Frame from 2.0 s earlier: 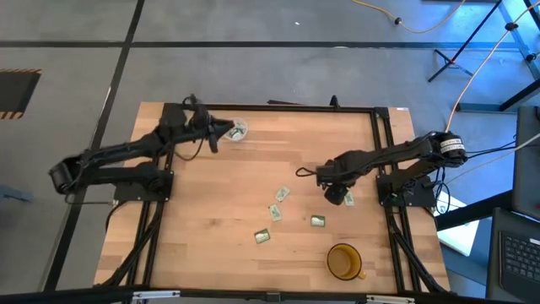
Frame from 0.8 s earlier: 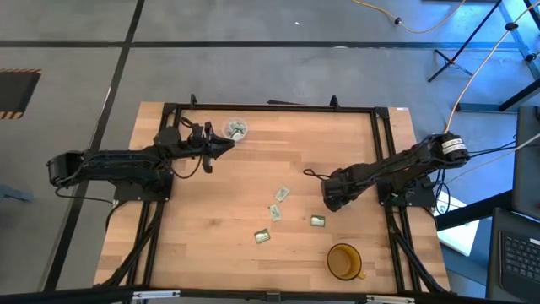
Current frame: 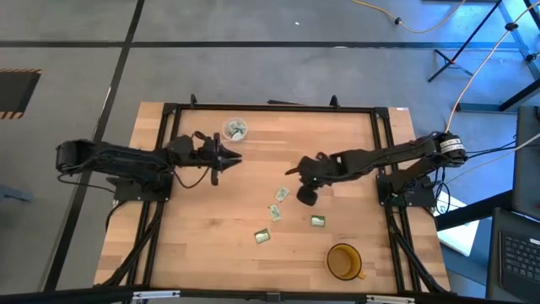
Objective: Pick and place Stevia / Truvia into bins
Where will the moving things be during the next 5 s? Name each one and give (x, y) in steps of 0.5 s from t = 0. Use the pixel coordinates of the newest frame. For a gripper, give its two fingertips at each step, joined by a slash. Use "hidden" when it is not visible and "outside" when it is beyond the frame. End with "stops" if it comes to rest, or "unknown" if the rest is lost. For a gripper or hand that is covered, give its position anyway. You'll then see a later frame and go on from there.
green and white sweetener packet: (285, 174) (273, 188) (272, 193) (272, 193) (271, 189) (264, 167) (243, 133) (238, 130) stops
robot's left gripper: (242, 156)/(242, 160) (262, 176)/(261, 184) (274, 186)/(271, 195) (274, 189)/(271, 194) (273, 191)/(272, 192) (264, 160)/(264, 160) (244, 132)/(244, 132) (237, 128)/(237, 128) (230, 124)/(232, 125) (234, 119)/(236, 122) (249, 149)/(249, 153)
robot's right gripper: (301, 182)/(301, 182) (274, 190)/(274, 190) (273, 193)/(273, 193) (273, 193)/(273, 193) (274, 194)/(273, 192) (294, 184)/(295, 175) (297, 182)/(298, 173) (299, 183)/(300, 175) (299, 183)/(300, 175) (299, 185)/(299, 177) (287, 194)/(287, 186)

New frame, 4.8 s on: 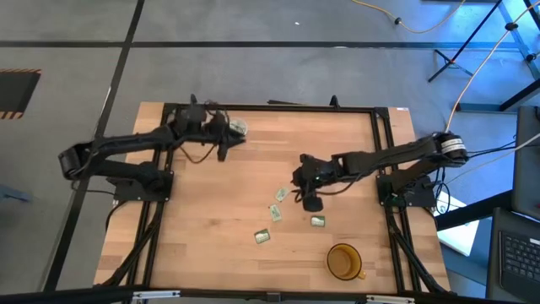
green and white sweetener packet: (318, 220) (318, 220) (318, 220) hidden hidden hidden (318, 220) (318, 220) hidden (284, 204) (297, 212)
robot's left gripper: (245, 136)/(246, 140) (250, 159)/(250, 163) stops
robot's right gripper: (292, 192)/(291, 183) (288, 194)/(288, 187) (314, 210)/(313, 202) (312, 222)/(311, 215) (314, 220)/(313, 217) (314, 218)/(314, 218) (315, 217)/(315, 217) (315, 212)/(315, 212) (294, 201)/(294, 201) (299, 199)/(299, 198) (308, 209)/(307, 201)

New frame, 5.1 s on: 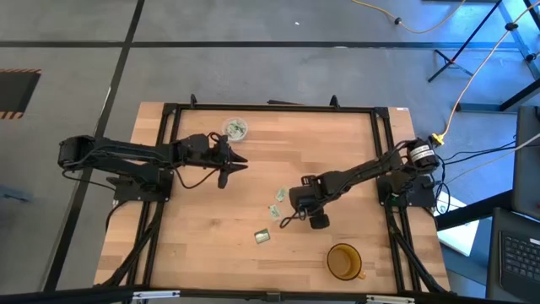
green and white sweetener packet: (300, 214) (307, 216) (294, 214) (280, 212) (269, 210) (266, 209) (263, 209) (259, 194) (254, 176) (249, 160) (244, 147)
robot's left gripper: (248, 161)/(248, 166) (248, 162)/(248, 167) (247, 160)/(248, 164) (252, 174)/(251, 180) (262, 195)/(260, 202) (262, 205)/(259, 212) (261, 209)/(260, 211) (261, 208)/(261, 209) (258, 199)/(258, 199) (237, 134)/(237, 134) (231, 124)/(231, 125)
robot's right gripper: (309, 211)/(307, 203) (308, 210)/(307, 206) (307, 208)/(307, 208) (288, 209)/(288, 209) (273, 213)/(273, 212) (268, 212)/(268, 212) (267, 212)/(267, 212) (278, 213)/(276, 205) (290, 197)/(289, 188) (300, 189)/(300, 180) (300, 184)/(301, 175)

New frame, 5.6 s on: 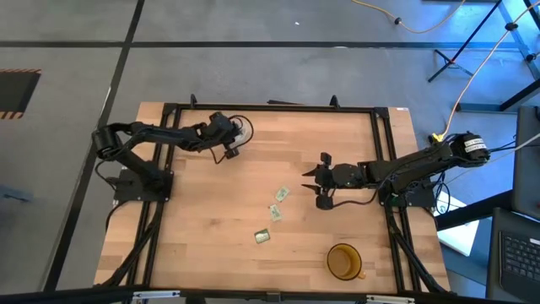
green and white sweetener packet: (282, 193) (282, 193) (282, 193) (282, 193) (282, 193) (282, 193) (282, 193) (280, 194) (270, 202) (266, 201) (264, 199)
robot's left gripper: (236, 131)/(237, 133) (238, 129)/(241, 135) (248, 162)/(247, 167) (244, 174)/(243, 180) (244, 177)/(243, 182) (244, 177)/(243, 182) (244, 177)/(243, 183) (245, 175)/(245, 180) (255, 188)/(253, 194) (261, 197)/(259, 204) (261, 200)/(259, 206)
robot's right gripper: (302, 185)/(303, 176) (302, 185)/(302, 176) (292, 187)/(293, 178) (282, 193)/(283, 185) (287, 193)/(289, 187) (287, 194)/(288, 190) (288, 192)/(288, 192) (286, 189)/(286, 189) (268, 202)/(268, 202) (269, 201)/(269, 201) (266, 194)/(266, 194)

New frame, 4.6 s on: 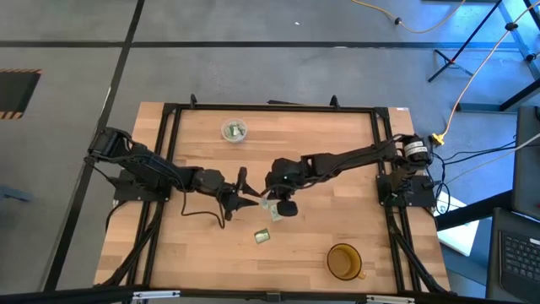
green and white sweetener packet: (266, 201) (263, 199) (262, 197) (255, 178) (240, 148) (234, 135) (235, 133) stops
robot's left gripper: (262, 197)/(259, 203) (261, 201)/(259, 206) (261, 199)/(261, 200) (261, 192)/(261, 193) (237, 144)/(237, 144) (230, 128)/(230, 128) (237, 127)/(237, 127) (234, 128)/(235, 132) (245, 136)/(246, 142) (260, 181)/(259, 187) (275, 200)/(273, 206)
robot's right gripper: (268, 199)/(268, 199) (266, 194)/(266, 194) (266, 195)/(266, 195) (277, 187)/(278, 181) (285, 179)/(286, 172) (295, 172)/(296, 165) (296, 171)/(298, 164) (297, 172)/(299, 165) (296, 178)/(296, 171) (297, 178)/(297, 171) (300, 180)/(300, 173)

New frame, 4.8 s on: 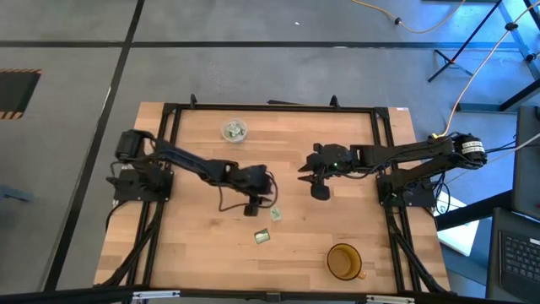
green and white sweetener packet: (275, 212) (275, 212) (275, 212) (272, 209) (251, 153) (240, 128) (238, 129) stops
robot's left gripper: (272, 194)/(271, 200) (274, 203)/(273, 209) (272, 204)/(272, 207) (270, 205)/(270, 205) (249, 152)/(250, 152) (232, 127)/(232, 127) (233, 131)/(233, 132) (235, 122)/(238, 126) (258, 187)/(257, 192) (260, 230)/(258, 236) (258, 230)/(257, 235)

